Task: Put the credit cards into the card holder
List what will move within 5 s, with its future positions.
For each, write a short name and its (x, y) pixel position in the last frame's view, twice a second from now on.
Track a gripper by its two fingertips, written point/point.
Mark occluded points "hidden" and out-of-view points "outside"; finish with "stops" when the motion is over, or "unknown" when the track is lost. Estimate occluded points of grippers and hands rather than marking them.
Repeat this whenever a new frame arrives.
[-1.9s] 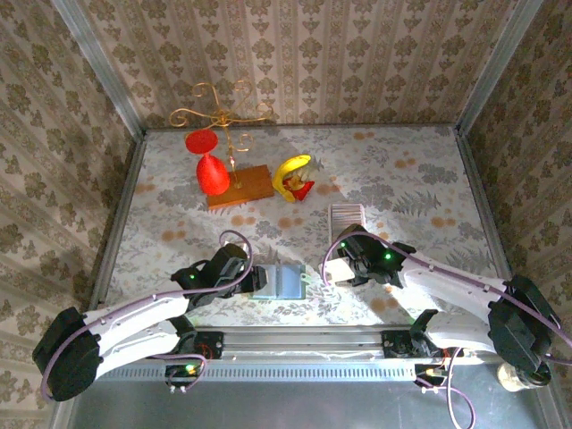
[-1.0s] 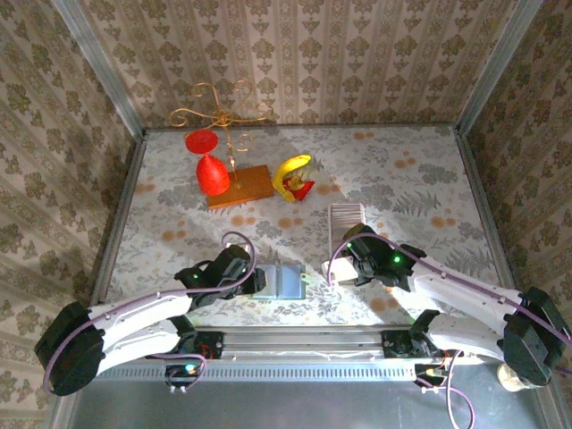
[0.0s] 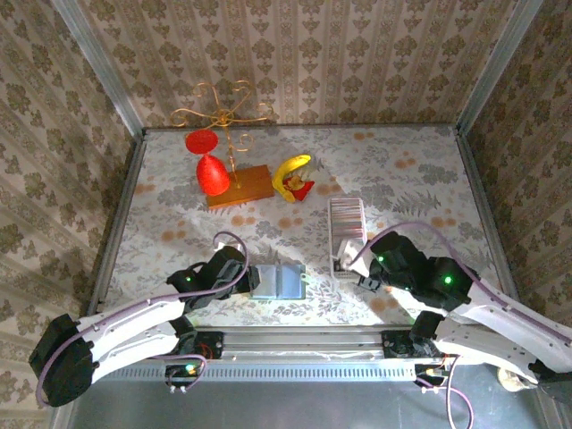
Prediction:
pale credit card: (344, 250) (309, 266) (282, 279) (283, 281) (280, 278) (279, 279) (277, 279) (275, 280) (272, 281) (270, 282) (267, 282)
robot's right gripper: (347, 261)/(347, 261) (302, 273)/(302, 273) (286, 273)/(286, 273) (288, 275)/(288, 275) (284, 272)/(284, 272) (287, 273)/(287, 273) (285, 273)/(285, 273) (285, 275)/(285, 275) (281, 277)/(281, 277) (281, 278)/(291, 280) (280, 281)/(284, 282)

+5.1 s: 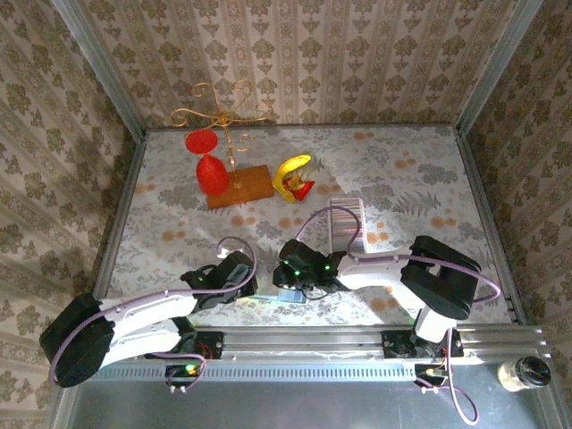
green card holder: (277, 283) (277, 283) (277, 283) (278, 283) (278, 283) (279, 283) (279, 283) (283, 284) (289, 284) (293, 285) (297, 285)
pale credit card: (266, 282) (266, 282) (265, 282) (265, 282) (266, 282) (266, 282) (266, 282) (270, 283) (275, 283) (279, 284) (284, 283)
robot's left gripper: (251, 281)/(254, 281) (251, 282)/(255, 281) (250, 283)/(254, 283) (242, 284)/(255, 281) (245, 287)/(260, 284) (246, 288)/(260, 285) (247, 287)/(260, 284) (252, 285)/(263, 283) (260, 285)/(270, 282) (263, 284)/(272, 281) (266, 283)/(275, 281)
robot's right gripper: (277, 280)/(281, 281) (280, 281)/(281, 281) (276, 285)/(276, 285) (286, 276)/(287, 276) (301, 275)/(315, 273) (303, 277)/(314, 275) (306, 274)/(314, 272) (310, 274)/(314, 273) (317, 277)/(319, 276) (319, 278)/(323, 277) (324, 279)/(328, 279)

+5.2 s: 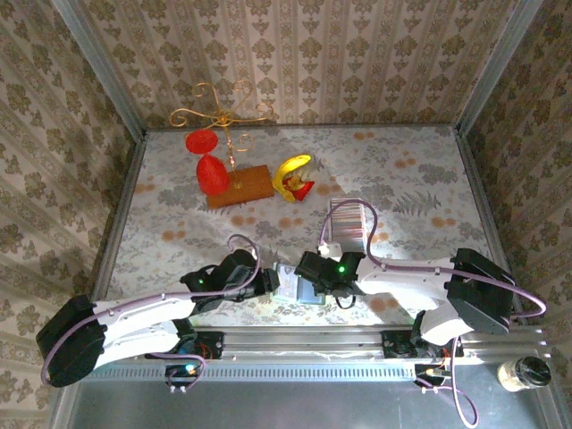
robot's left gripper: (271, 280)/(279, 278) (297, 276)/(304, 275) (308, 275)/(313, 274) (307, 279)/(309, 278) (284, 286)/(284, 286) (282, 288)/(283, 288) (286, 287)/(286, 287) (288, 287)/(288, 287) (289, 288)/(289, 288) (288, 288)/(288, 288) (265, 280)/(276, 277)
robot's right gripper: (327, 280)/(329, 280) (327, 280)/(327, 280) (328, 281)/(328, 281) (325, 283)/(325, 283) (306, 278)/(306, 278) (308, 279)/(316, 279) (302, 276)/(313, 277) (299, 280)/(306, 280) (304, 279)/(304, 279) (312, 278)/(312, 278) (312, 277)/(312, 277)

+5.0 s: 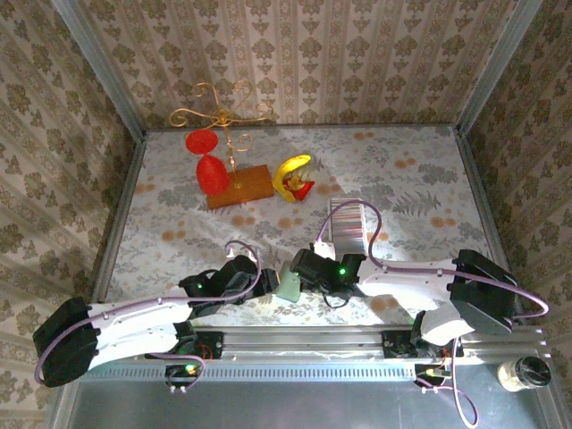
robot's left gripper: (265, 279)/(276, 277) (274, 286)/(284, 284) (282, 287)/(290, 285) (279, 285)/(283, 284) (280, 287)/(284, 286) (283, 287)/(287, 286) (283, 287)/(287, 286) (284, 287)/(287, 287) (284, 288)/(287, 287) (283, 287)/(287, 286) (278, 281)/(280, 280)

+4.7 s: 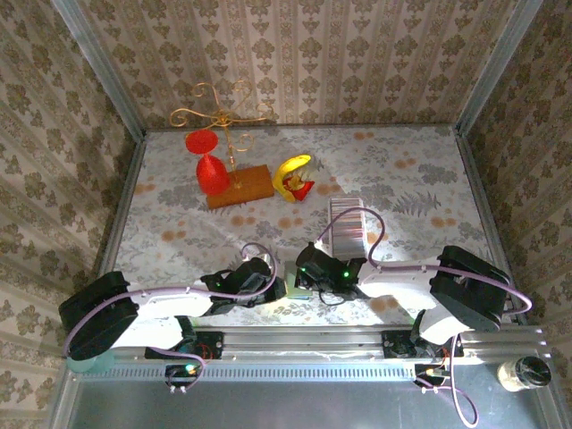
green card holder: (298, 280) (298, 280) (298, 280) (299, 280) (303, 278) (307, 276) stops
robot's left gripper: (281, 288)/(285, 287) (282, 274)/(284, 274) (293, 274)/(294, 274) (294, 274)/(294, 274) (293, 274)/(293, 274) (262, 256)/(269, 254) (226, 221)/(256, 223) (153, 223)/(186, 209) (147, 231)/(179, 220) (160, 215)/(191, 209) (166, 202)/(197, 198)
robot's right gripper: (303, 277)/(303, 277) (304, 277)/(304, 277) (303, 277)/(303, 277) (306, 276)/(306, 276) (305, 276)/(305, 276) (301, 260)/(311, 261) (326, 226)/(348, 220) (383, 206)/(421, 203) (403, 207)/(436, 213) (388, 195)/(419, 197) (383, 200)/(413, 201)

